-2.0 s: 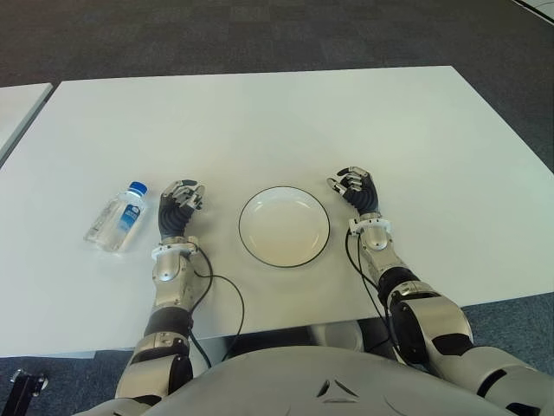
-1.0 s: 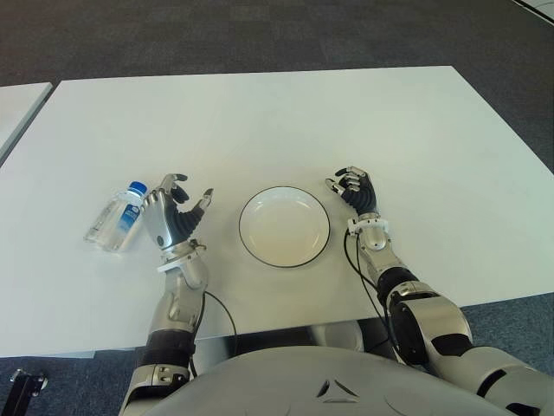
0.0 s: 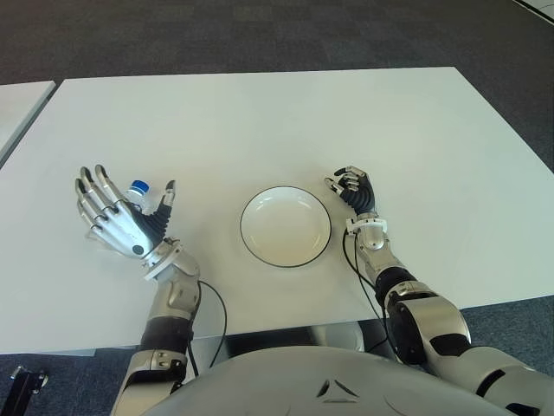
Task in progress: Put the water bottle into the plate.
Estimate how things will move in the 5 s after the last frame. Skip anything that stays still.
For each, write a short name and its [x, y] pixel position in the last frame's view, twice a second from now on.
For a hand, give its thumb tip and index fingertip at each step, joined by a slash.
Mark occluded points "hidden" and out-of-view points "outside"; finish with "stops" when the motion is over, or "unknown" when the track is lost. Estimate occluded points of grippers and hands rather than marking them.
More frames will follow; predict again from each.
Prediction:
clear water bottle with blue cap: [118, 218] [118, 218] [117, 215] [119, 205] [122, 197] [129, 193] [135, 189] [142, 189] stops
left robot hand: [172, 181]/[100, 166] [145, 182]/[75, 177] [142, 185]/[79, 180] [146, 189]/[89, 181] [155, 191]/[103, 178] [159, 192]/[113, 176] [164, 193]/[123, 173] [169, 192]/[131, 173] stops

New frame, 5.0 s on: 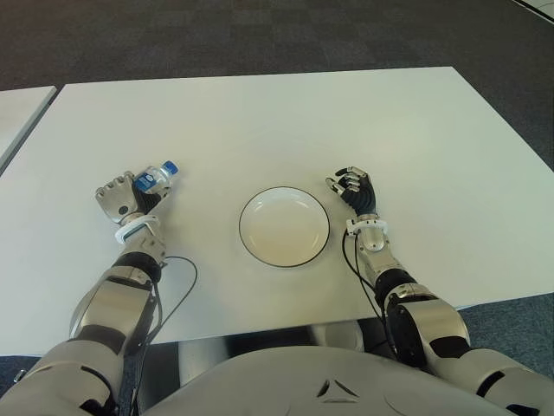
clear water bottle with blue cap: [142, 185] [142, 184] [146, 183] [151, 182] [164, 183] [190, 172] [220, 162] [246, 168] [273, 190] [288, 211] [292, 219]
left robot hand: [169, 188]/[130, 172] [169, 187]/[129, 172] [173, 185]/[135, 171] [179, 184]/[143, 170] [192, 184]/[158, 169] [218, 176]/[185, 155] [248, 170]/[220, 140] [270, 181]/[250, 146] [291, 207]/[281, 170] [299, 231]/[298, 192] [301, 237]/[302, 199]

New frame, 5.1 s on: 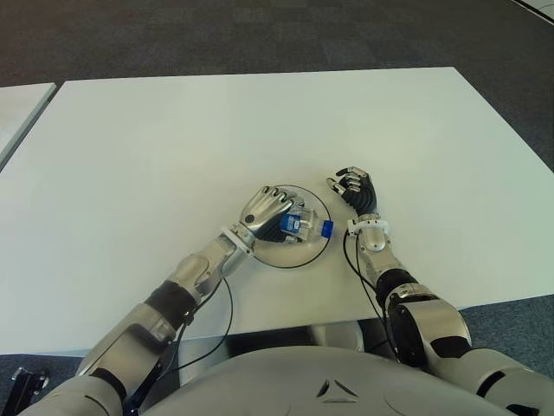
left robot hand: [301, 239]/[303, 201] [300, 238]/[300, 200] [297, 242]/[306, 194] [298, 242]/[306, 190] [302, 240]/[305, 185] [303, 235]/[302, 180] [291, 222]/[279, 168] [277, 207]/[253, 155] [258, 192]/[222, 144] [231, 183]/[191, 147] [216, 185]/[184, 159]

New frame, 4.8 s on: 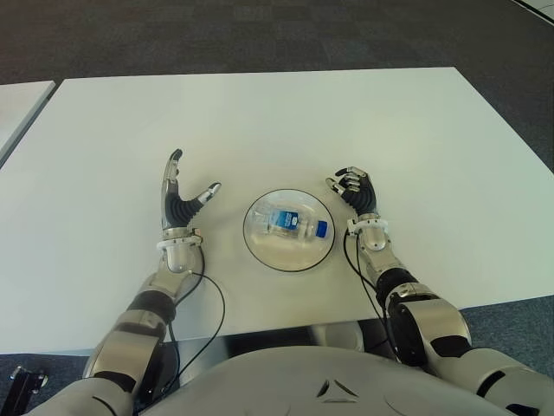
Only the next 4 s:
left robot hand: [220, 184]/[181, 152] [211, 185]/[188, 167] [208, 179]/[194, 175] [213, 177]/[201, 172] [214, 174]/[203, 170] [218, 174]/[208, 170] [222, 175]/[212, 172] [224, 179]/[214, 174] [223, 180]/[213, 176]

